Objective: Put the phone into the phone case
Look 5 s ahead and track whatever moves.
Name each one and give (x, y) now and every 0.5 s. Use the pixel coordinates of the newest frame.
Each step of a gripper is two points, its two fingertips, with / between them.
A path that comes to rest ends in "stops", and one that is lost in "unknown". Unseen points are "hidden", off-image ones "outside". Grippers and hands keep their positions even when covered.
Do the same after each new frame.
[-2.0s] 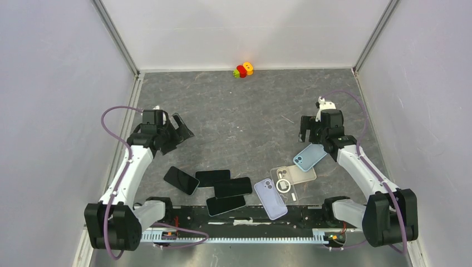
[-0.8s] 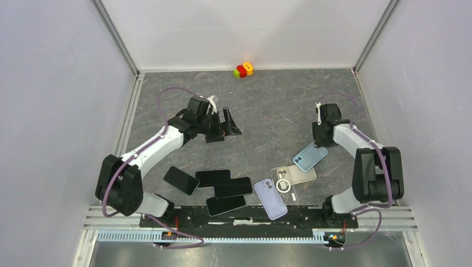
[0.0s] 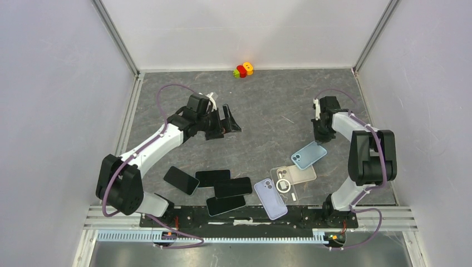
light blue phone case: (309, 156) (294, 149) (292, 148) (292, 148) (292, 148) (287, 146) (270, 137) (262, 132) stops
robot's left gripper: (224, 135)/(240, 130) (219, 136)/(236, 131) (213, 140)/(230, 134) (211, 144)/(228, 138) (211, 145)/(229, 139) (212, 146)/(229, 140) (212, 146)/(229, 140) (211, 146)/(228, 141) (204, 158)/(222, 152) (205, 184)/(220, 175) (209, 193)/(220, 182)
robot's right gripper: (318, 143)/(318, 143) (297, 131)/(297, 131) (290, 117)/(290, 117) (294, 123)/(306, 122) (292, 134)/(300, 131) (293, 134)/(293, 134) (284, 129)/(284, 129) (277, 124)/(279, 124) (272, 123)/(283, 123) (257, 153)/(260, 153) (255, 174)/(255, 174)

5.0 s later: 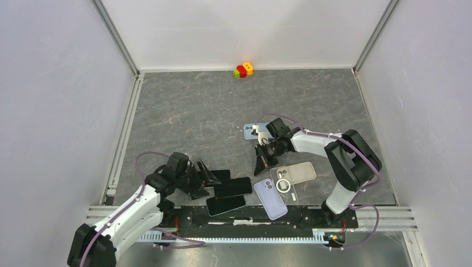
black phone: (233, 187) (234, 186) (234, 184) (235, 180) (236, 159) (245, 126) (251, 119) (251, 124) (267, 126) (276, 128) (275, 128)
robot's left gripper: (209, 193)/(220, 182) (215, 187)/(223, 178) (220, 178)/(225, 171) (228, 177)/(228, 177) (228, 152)/(229, 152) (236, 120)/(236, 120) (242, 114)/(242, 114) (236, 124)/(242, 117) (234, 127)/(241, 121) (243, 134)/(245, 133) (240, 137)/(240, 137)
robot's right gripper: (255, 174)/(255, 174) (253, 180)/(253, 180) (253, 182)/(253, 182) (252, 182)/(252, 182) (247, 145)/(255, 144) (262, 122)/(269, 124) (261, 118)/(261, 119) (262, 121)/(262, 121) (280, 124)/(280, 124) stops

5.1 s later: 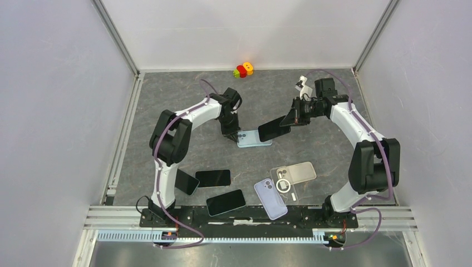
black phone: (274, 128) (270, 129) (259, 135) (252, 137) (253, 139) (253, 140) stops
robot's left gripper: (238, 142)/(238, 142) (233, 148)/(241, 146) (224, 151)/(232, 149) (223, 152)/(230, 149) (225, 152)/(233, 149) (233, 143)/(238, 140) (237, 142)/(239, 141) (235, 142)/(241, 140) (244, 138)/(249, 137) (246, 145)/(249, 144) (245, 145)/(247, 145)
robot's right gripper: (282, 124)/(282, 124) (279, 125)/(279, 125) (266, 131)/(266, 131) (260, 132)/(260, 132) (261, 136)/(261, 136) (261, 137)/(261, 137) (262, 138)/(262, 138) (262, 141)/(262, 141) (261, 143)/(263, 144) (256, 144)/(264, 144) (259, 145)/(270, 143)

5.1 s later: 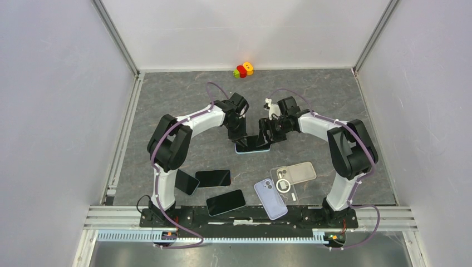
light blue phone case: (253, 145) (253, 145) (253, 145) (253, 145) (253, 145) (253, 145) (253, 145) (253, 145) (253, 145) (245, 146) (241, 146)
black phone: (253, 144) (253, 144) (253, 144) (253, 144) (253, 144) (253, 144) (253, 144) (253, 144) (253, 144) (245, 145) (241, 145)
robot's left gripper: (245, 145)/(247, 145) (245, 145)/(247, 145) (247, 145)/(252, 144) (247, 145)/(250, 144) (247, 145)/(250, 144) (248, 145)/(251, 144) (248, 145)/(251, 144) (249, 145)/(252, 144) (248, 144)/(256, 143) (245, 142)/(253, 140) (247, 142)/(252, 141)
robot's right gripper: (259, 145)/(270, 143) (263, 145)/(270, 143) (263, 146)/(270, 143) (263, 148)/(273, 143) (269, 145)/(278, 143) (269, 147)/(275, 148) (269, 148)/(271, 148) (269, 150)/(271, 150) (269, 150)/(270, 150) (251, 157)/(258, 157) (258, 148)/(265, 149)

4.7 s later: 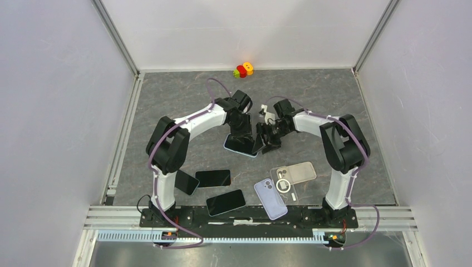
robot's left gripper: (245, 142)/(253, 141) (248, 144)/(252, 144) (252, 143)/(254, 143) (253, 145)/(254, 145) (246, 148)/(247, 148) (246, 149)/(247, 149) (246, 150)/(246, 150) (247, 150)/(250, 150) (221, 142)/(230, 137) (213, 152)/(221, 147) (229, 148)/(235, 144)
robot's right gripper: (254, 151)/(262, 152) (257, 146)/(262, 147) (259, 146)/(261, 146) (259, 147)/(261, 146) (256, 145)/(262, 144) (258, 146)/(262, 146) (259, 148)/(260, 147) (259, 147)/(260, 147) (250, 134)/(254, 134) (262, 129)/(270, 129) (269, 136)/(278, 136)

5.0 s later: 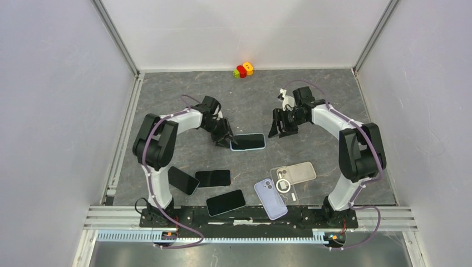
light blue phone case: (248, 142) (282, 132) (284, 132) (286, 131) hidden hidden (286, 131) (286, 131) (286, 131) (286, 131) hidden
black phone: (248, 142) (282, 132) (284, 132) (286, 131) hidden hidden (286, 131) (286, 131) (286, 131) (286, 131) hidden
clear phone case with white ring: (284, 185) (284, 185) (284, 185) (284, 185) (284, 185) (272, 183) (256, 166) (256, 155) stops
robot's left gripper: (231, 147)/(238, 143) (266, 135)/(272, 132) (267, 143)/(273, 140) (247, 164)/(255, 163) (237, 171)/(245, 170) (234, 172)/(243, 171) (229, 168)/(237, 167) (215, 158)/(224, 158) (209, 165)/(219, 164) (207, 170)/(217, 168) (193, 175)/(203, 169)
robot's right gripper: (270, 136)/(279, 136) (280, 147)/(292, 145) (284, 153)/(297, 150) (282, 160)/(293, 155) (277, 171)/(286, 163) (275, 167)/(275, 167) (264, 148)/(264, 148) (273, 142)/(273, 142) (275, 147)/(279, 147) (267, 147)/(277, 148) (239, 159)/(247, 158)

